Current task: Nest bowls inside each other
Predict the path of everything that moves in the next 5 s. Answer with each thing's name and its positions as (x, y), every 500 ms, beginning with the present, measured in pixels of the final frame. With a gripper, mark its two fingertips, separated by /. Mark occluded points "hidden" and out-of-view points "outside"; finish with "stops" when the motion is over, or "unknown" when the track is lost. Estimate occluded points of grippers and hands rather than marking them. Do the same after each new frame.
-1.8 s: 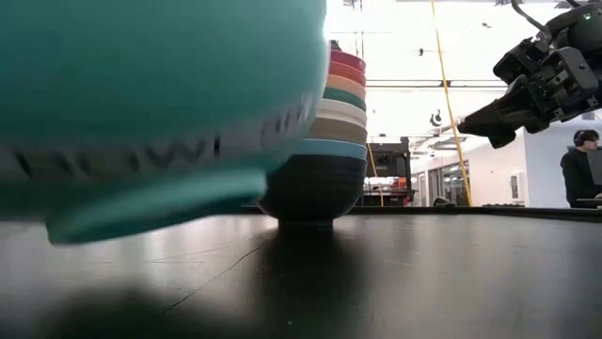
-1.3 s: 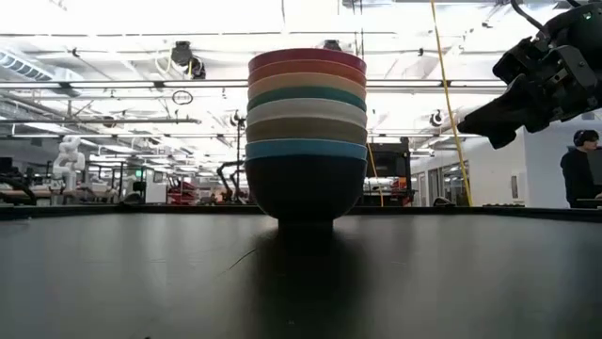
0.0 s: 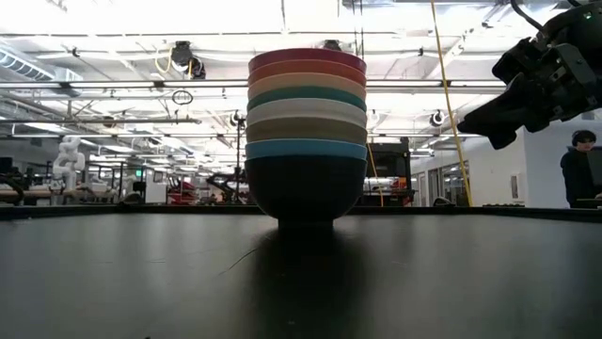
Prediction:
turquoise bowl: hidden (260, 0) (273, 2) (281, 13) (290, 24) (292, 33) (289, 40) (287, 47) (275, 23) (273, 18) (273, 18)
stack of multicolored bowls: (307, 137) (307, 137) (307, 137) (307, 137) (307, 137) (302, 136) (294, 134) (286, 132) (273, 121) stops
left gripper: outside outside outside outside (297, 15)/(305, 21) (296, 21)/(303, 27) (294, 31)/(301, 36) (292, 40)/(299, 46) (283, 19)/(292, 26) (277, 7)/(295, 21) outside

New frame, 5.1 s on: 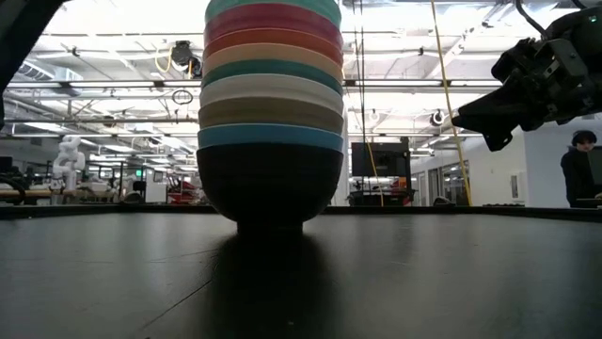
left gripper: outside outside (226, 17)/(216, 24) (203, 54)/(179, 72) (154, 31)/(144, 67) (133, 54)/(133, 80) (139, 82)/(136, 78) (150, 107)/(141, 72) (154, 110)/(148, 72) (151, 104)/(151, 74) (144, 83)/(147, 61)
right gripper: (452, 121)/(492, 149) (452, 121)/(493, 150) (451, 110)/(487, 140) (448, 111)/(486, 139) (447, 112)/(486, 139) (444, 110)/(486, 139) (439, 120)/(472, 137) (434, 134)/(453, 136) (421, 134)/(434, 136) (419, 105)/(451, 126) (437, 88)/(466, 120)

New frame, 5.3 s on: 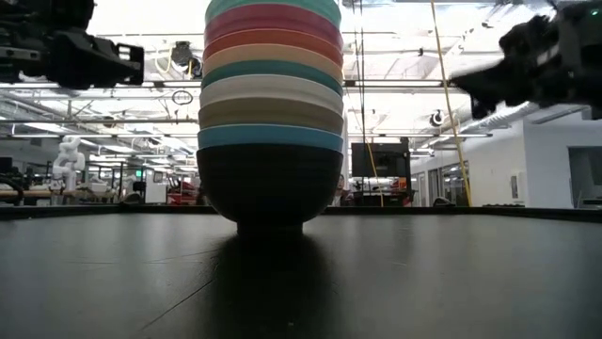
left gripper: (140, 69)/(143, 52) (129, 56)/(131, 54) (117, 43)/(119, 56) (105, 30)/(107, 58) (100, 25)/(105, 57) (95, 21)/(103, 57) (87, 17)/(103, 57) stops
right gripper: (451, 81)/(474, 118) (459, 78)/(478, 116) (467, 74)/(482, 115) (476, 71)/(486, 113) (479, 70)/(487, 114) (481, 67)/(487, 114) (482, 61)/(487, 110) stops

